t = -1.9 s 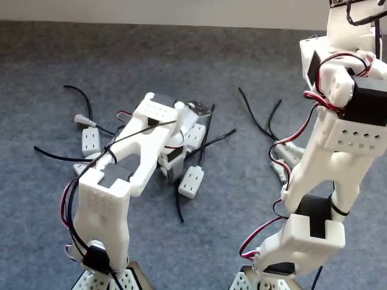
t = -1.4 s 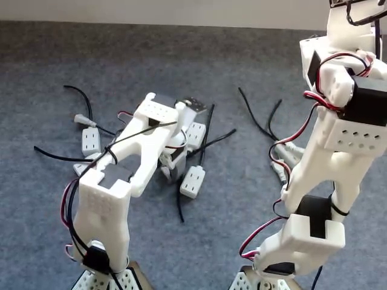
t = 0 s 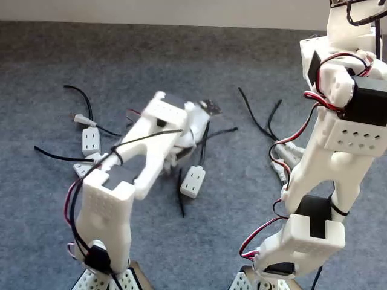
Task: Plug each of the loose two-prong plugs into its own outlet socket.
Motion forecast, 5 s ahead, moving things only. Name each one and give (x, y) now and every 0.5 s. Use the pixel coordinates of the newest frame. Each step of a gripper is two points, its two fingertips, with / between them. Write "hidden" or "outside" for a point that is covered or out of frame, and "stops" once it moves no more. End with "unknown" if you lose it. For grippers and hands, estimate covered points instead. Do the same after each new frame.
white two-prong plug with black cord: (173, 156) (139, 116) (135, 97) (145, 96) (156, 96) (151, 92) (124, 74) (127, 70) (137, 73) (140, 90) (144, 94)
white outlet socket with black cord: (194, 132) hidden (103, 105) stops
left gripper: (167, 158)/(175, 166) (133, 118)/(143, 122) (130, 96)/(140, 97) (142, 96)/(150, 94) (154, 97)/(159, 90) (150, 93)/(153, 84) (124, 74)/(124, 65) (127, 69)/(126, 60) (139, 73)/(140, 65) (144, 88)/(142, 80) (147, 92)/(145, 85)
right gripper: (320, 79)/(330, 81) (320, 79)/(330, 81) (306, 80)/(316, 81) (297, 81)/(306, 81) (287, 81)/(297, 81) (243, 85)/(253, 83) (194, 96)/(202, 92) (175, 96)/(183, 91) (172, 95)/(181, 91) (175, 92)/(183, 88) (180, 90)/(189, 86)

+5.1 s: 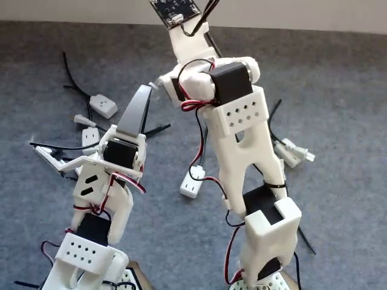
white two-prong plug with black cord: (145, 94) (153, 95) (144, 93) (162, 111) (183, 129) (200, 148) (202, 161) (195, 166) (194, 166) (194, 169) (193, 177)
left gripper: (148, 92)/(146, 85) (155, 97)/(154, 90) (147, 94)/(144, 85) (166, 114)/(171, 105) (180, 130)/(190, 130) (195, 149)/(206, 153) (197, 162)/(208, 166) (190, 166)/(201, 170) (189, 167)/(199, 171) (189, 170)/(199, 174) (188, 177)/(199, 181)
right gripper: (181, 89)/(190, 86) (187, 88)/(197, 85) (228, 74)/(237, 73) (287, 66)/(296, 68) (338, 61)/(347, 65) (365, 65)/(374, 69) (374, 68)/(383, 72) stops

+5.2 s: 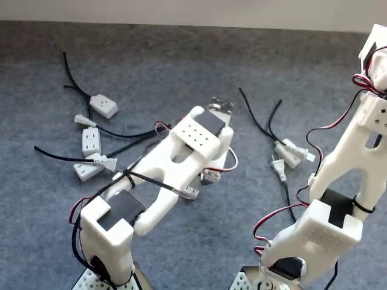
white two-prong plug with black cord: (193, 181) (193, 181) (192, 181) (192, 181) (191, 183) (191, 183) (191, 186) (189, 188) (188, 187) (187, 187) (184, 187)
left gripper: (187, 181)/(198, 185) (187, 181)/(198, 184) (186, 180)/(197, 184) (185, 181)/(196, 185) (185, 183)/(195, 186) (184, 183)/(195, 187) (184, 184)/(196, 189) (183, 184)/(196, 189) (182, 183)/(195, 188) (181, 183)/(195, 188) (179, 182)/(193, 188)
right gripper: (375, 68)/(383, 72) (375, 68)/(383, 72) (375, 68)/(383, 72) (375, 68)/(383, 72) (375, 68)/(383, 72) (375, 68)/(383, 72) (375, 68)/(383, 72) (375, 68)/(383, 72) (374, 67)/(382, 71) (374, 67)/(382, 71) (367, 65)/(376, 69)

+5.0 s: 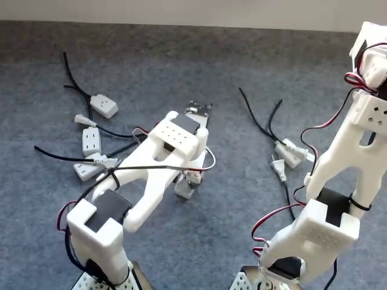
white two-prong plug with black cord: (184, 187) (183, 186) (184, 186) (184, 185) (183, 183) (183, 134) (176, 92) (175, 79) (179, 78) stops
white outlet socket with black cord: (187, 182) (186, 182) (186, 181) (186, 181) (185, 179) (183, 131) (176, 90) (175, 80) (179, 79) stops
left gripper: (179, 182)/(193, 188) (178, 180)/(192, 186) (173, 178)/(195, 186) (172, 176)/(197, 185) (175, 175)/(197, 182) (174, 127)/(192, 131) (167, 89)/(185, 90) (153, 70)/(171, 71) (123, 46)/(145, 48) (81, 51)/(104, 48) (62, 91)/(86, 85)
right gripper: (367, 65)/(376, 69) (366, 65)/(375, 69) (366, 65)/(375, 69) (366, 65)/(375, 69) (366, 65)/(375, 69) (366, 64)/(374, 69) (365, 64)/(373, 68) (361, 64)/(370, 68) (352, 63)/(361, 66) (348, 62)/(357, 66) (343, 62)/(353, 66)

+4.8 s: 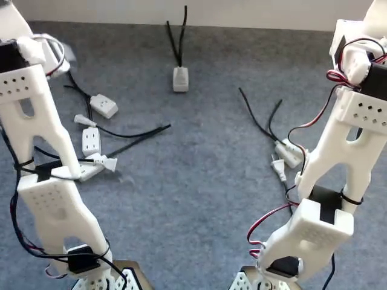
white outlet socket with black cord: (91, 141) (91, 141) (91, 141) (86, 125) (81, 109) (76, 94) (154, 109) (183, 152) stops
white two-prong plug with black cord: (84, 120) (84, 120) (85, 118) (86, 104) (88, 90) (89, 76) (100, 158) (65, 189) stops
white two-prong plug with black cord: (105, 163) (105, 163) (105, 163) (108, 162) (112, 161) (115, 160) (115, 158) stops
left gripper: (51, 66)/(74, 58) (79, 128)/(105, 126) (80, 153)/(109, 155) (75, 134)/(101, 135) (71, 115)/(93, 114) (66, 95)/(85, 94) (145, 106)/(163, 111) (175, 147)/(192, 155) (172, 148)/(195, 159) (120, 142)/(142, 148) (86, 153)/(108, 159)
right gripper: (347, 62)/(356, 66) (338, 62)/(347, 65) (334, 62)/(343, 65) (334, 62)/(343, 65) (334, 62)/(343, 65) (334, 62)/(343, 65) (342, 65)/(351, 68) (342, 65)/(351, 68) (342, 65)/(351, 68) (340, 66)/(349, 69) (336, 65)/(345, 68)

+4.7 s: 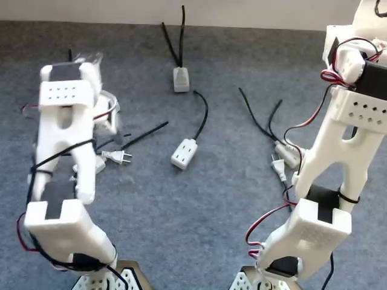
white two-prong plug with black cord: (65, 189) (65, 189) (65, 189) (65, 189) (64, 188) (103, 135) (138, 91) (134, 80) (122, 96) (123, 105) (128, 110)
left gripper: (99, 139)/(121, 143) (78, 163)/(99, 169) (57, 187)/(77, 195) (58, 188)/(74, 196) (58, 188)/(67, 196) (97, 136)/(108, 141) (136, 95)/(146, 90) (128, 83)/(142, 73) (117, 98)/(126, 90) (120, 107)/(126, 100) (124, 112)/(131, 105)
right gripper: (340, 66)/(349, 69) (334, 65)/(343, 67) (328, 63)/(337, 66) (328, 63)/(337, 66) (328, 63)/(337, 66) (328, 63)/(337, 66) (327, 63)/(336, 66) (278, 65)/(288, 65) (210, 81)/(218, 77) (176, 102)/(183, 96) (157, 119)/(162, 112)

